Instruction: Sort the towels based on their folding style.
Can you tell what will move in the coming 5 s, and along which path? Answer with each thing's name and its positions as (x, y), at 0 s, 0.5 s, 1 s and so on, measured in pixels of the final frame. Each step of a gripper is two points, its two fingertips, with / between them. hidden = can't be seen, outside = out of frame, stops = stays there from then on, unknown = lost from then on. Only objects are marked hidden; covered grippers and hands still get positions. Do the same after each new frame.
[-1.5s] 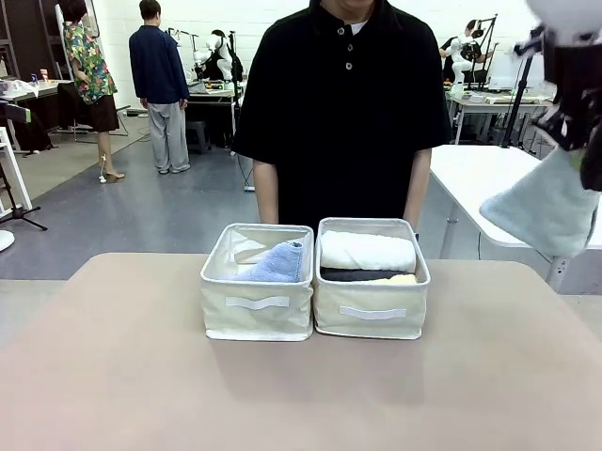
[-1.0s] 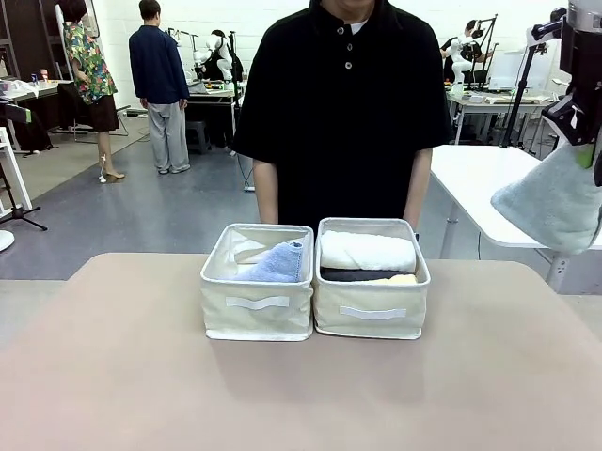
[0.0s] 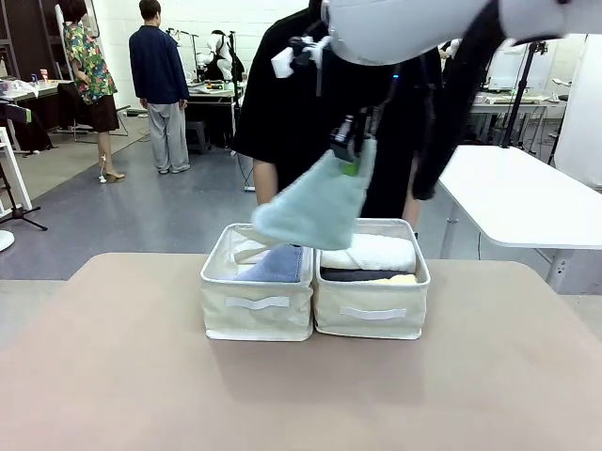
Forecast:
light teal towel: (321, 205) (301, 201) (282, 198) (264, 192) (265, 172) (281, 189) (280, 209) (275, 228) (271, 243) (268, 254) (268, 259)
robot's right gripper: (347, 165)/(343, 171) (313, 158)/(310, 164) (314, 158)/(311, 164) (298, 155)/(297, 160) (298, 137)/(297, 142) (310, 155)/(309, 159) (308, 178)/(307, 183) (303, 198)/(302, 203) (297, 213)/(295, 218) (294, 230)/(293, 234) (294, 245)/(293, 251)

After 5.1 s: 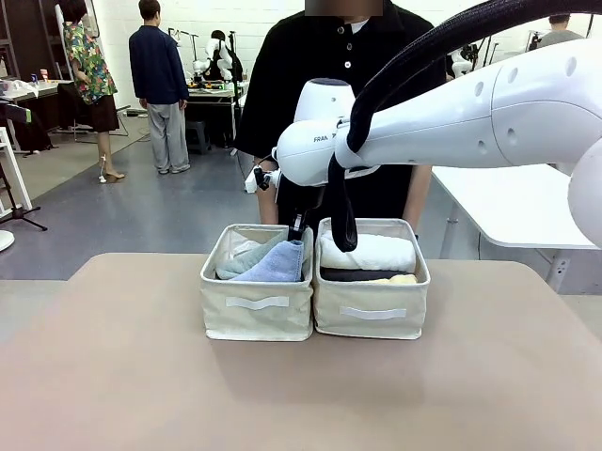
robot's right gripper: (294, 245)/(292, 253) (294, 236)/(288, 256) (295, 229)/(288, 252) (291, 212)/(283, 236) (319, 180)/(309, 205) (419, 187)/(406, 219) (435, 190)/(422, 222) (432, 189)/(419, 221) (521, 91)/(530, 110) outside outside

